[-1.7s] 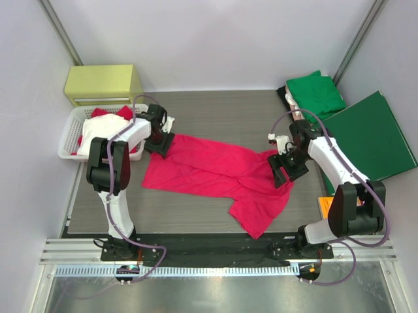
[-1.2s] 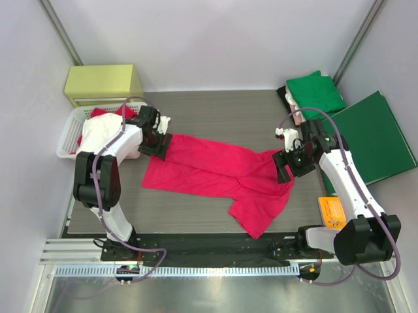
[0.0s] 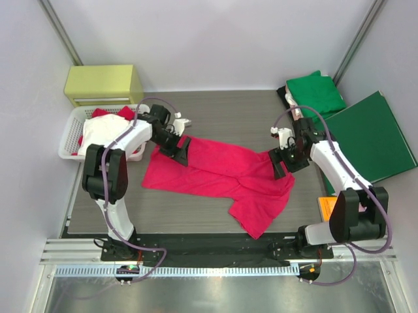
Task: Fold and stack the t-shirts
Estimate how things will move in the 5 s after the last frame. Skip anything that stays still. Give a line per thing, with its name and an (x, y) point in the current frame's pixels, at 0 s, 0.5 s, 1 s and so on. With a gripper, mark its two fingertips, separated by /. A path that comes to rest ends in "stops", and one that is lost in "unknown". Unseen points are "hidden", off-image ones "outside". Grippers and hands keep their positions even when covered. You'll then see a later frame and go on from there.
red t-shirt: (226, 177) (226, 177) (226, 173) (227, 160) (228, 148) stops
robot's left gripper: (176, 159)/(188, 165) (173, 149)/(187, 155) (170, 150)/(185, 155) (169, 146)/(185, 152) (169, 124)/(185, 128) (169, 125)/(185, 130) (161, 123)/(179, 128) (163, 173)/(179, 175) (152, 169)/(171, 172) (159, 175)/(176, 177) (165, 174)/(171, 175)
robot's right gripper: (275, 178)/(289, 171) (268, 173)/(281, 169) (266, 161)/(279, 158) (263, 141)/(276, 138) (263, 126)/(276, 124) (261, 126)/(275, 124) (279, 125)/(300, 116) (291, 169)/(312, 158) (285, 168)/(305, 158) (285, 170)/(304, 160) (284, 171)/(301, 161)

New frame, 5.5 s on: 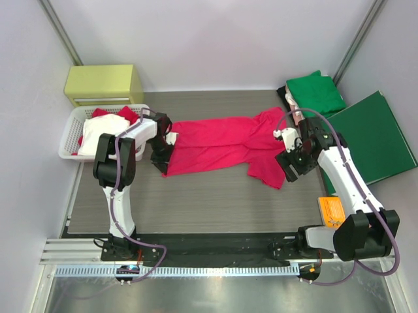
red t-shirt: (229, 145) (229, 145) (229, 145) (229, 145) (229, 145) (229, 143) (228, 139) (227, 135) (225, 132) stops
robot's left gripper: (167, 174)/(167, 174) (167, 174)/(167, 174) (167, 174)/(167, 174) (168, 174)/(168, 174) (168, 173)/(168, 173) (165, 160)/(165, 160) (164, 143)/(164, 143) (164, 137)/(164, 137) (160, 127)/(160, 127) stops
robot's right gripper: (288, 179)/(302, 169) (284, 191)/(295, 182) (275, 185)/(285, 178) (278, 186)/(280, 184) (280, 184)/(280, 184) (280, 166)/(280, 166) (275, 145)/(275, 145) (280, 118)/(280, 118) (282, 114)/(282, 114) (281, 114)/(281, 114) (284, 122)/(284, 121)

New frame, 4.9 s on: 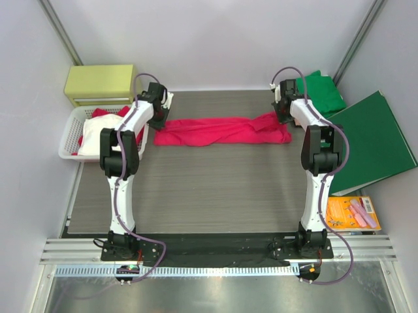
robot's left gripper: (160, 130)/(160, 130) (159, 126)/(172, 130) (159, 124)/(174, 129) (150, 109)/(169, 113) (169, 133)/(187, 139) (172, 128)/(189, 134) (167, 122)/(184, 128) (162, 117)/(179, 123) (157, 115)/(175, 121) (159, 118)/(177, 123) (165, 124)/(182, 129)
robot's right gripper: (284, 122)/(284, 122) (278, 123)/(293, 118) (278, 123)/(295, 118) (280, 124)/(298, 119) (280, 130)/(299, 125) (278, 135)/(297, 129) (278, 141)/(296, 136) (278, 145)/(296, 139) (278, 148)/(295, 142) stops

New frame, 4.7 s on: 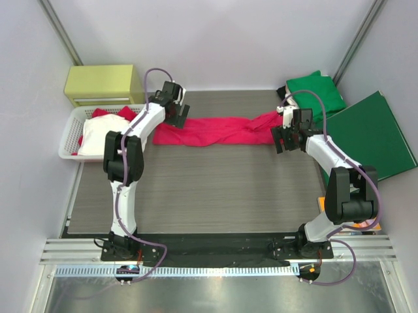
robot's right gripper: (278, 148)/(295, 142) (278, 148)/(296, 142) (280, 150)/(297, 144) (271, 129)/(287, 124) (249, 130)/(263, 125) (253, 123)/(253, 123) (248, 115)/(248, 115) (238, 118)/(254, 109) (266, 116)/(266, 116) (266, 116)/(266, 116) (265, 121)/(265, 121)

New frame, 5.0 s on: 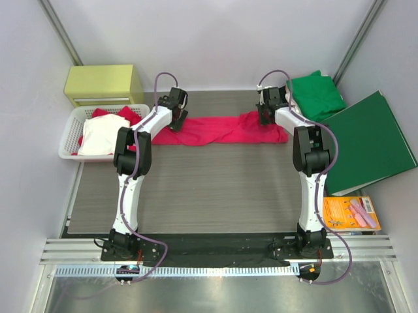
red t-shirt: (222, 130) (222, 130) (222, 130) (222, 130) (222, 130) (222, 130) (222, 130) (222, 129) (222, 129) (226, 132) (237, 139)
robot's left gripper: (155, 121)/(172, 128) (155, 121)/(172, 128) (155, 121)/(172, 129) (156, 108)/(175, 115) (167, 131)/(185, 138) (170, 135)/(187, 142) (160, 128)/(178, 134) (162, 121)/(180, 126) (164, 130)/(181, 134) (172, 140)/(189, 144) (208, 164)/(223, 175)
robot's right gripper: (265, 121)/(265, 121) (285, 121)/(285, 121) (296, 120)/(296, 120) (286, 124)/(311, 121) (269, 138)/(291, 133) (257, 125)/(275, 122) (257, 126)/(274, 123) (257, 125)/(273, 122) (260, 129)/(275, 127) (259, 125)/(274, 123) (254, 112)/(269, 110)

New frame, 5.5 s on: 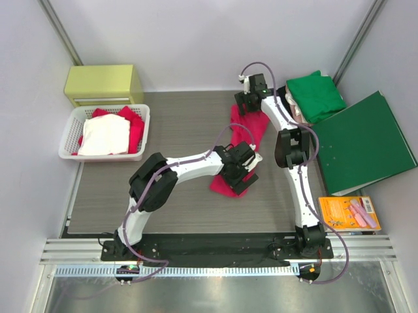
red t-shirt: (242, 149) (240, 152) (236, 153) (236, 153) (236, 153) (236, 153) (236, 153) (236, 153) (236, 153) (235, 158) (235, 159)
robot's left gripper: (229, 180)/(241, 194) (240, 193)/(251, 208) (239, 193)/(251, 209) (227, 179)/(237, 197) (216, 116)/(233, 135) (167, 118)/(188, 129) (148, 119)/(169, 125) (147, 120)/(169, 126) (144, 123)/(166, 128) stops
robot's right gripper: (240, 114)/(255, 109) (225, 119)/(237, 112) (220, 121)/(234, 113) (229, 91)/(248, 81) (250, 78)/(276, 66) (260, 150)/(279, 137) (240, 182)/(250, 168) (229, 198)/(229, 197) (225, 198)/(225, 198) (233, 206)/(233, 206) (232, 205)/(232, 205)

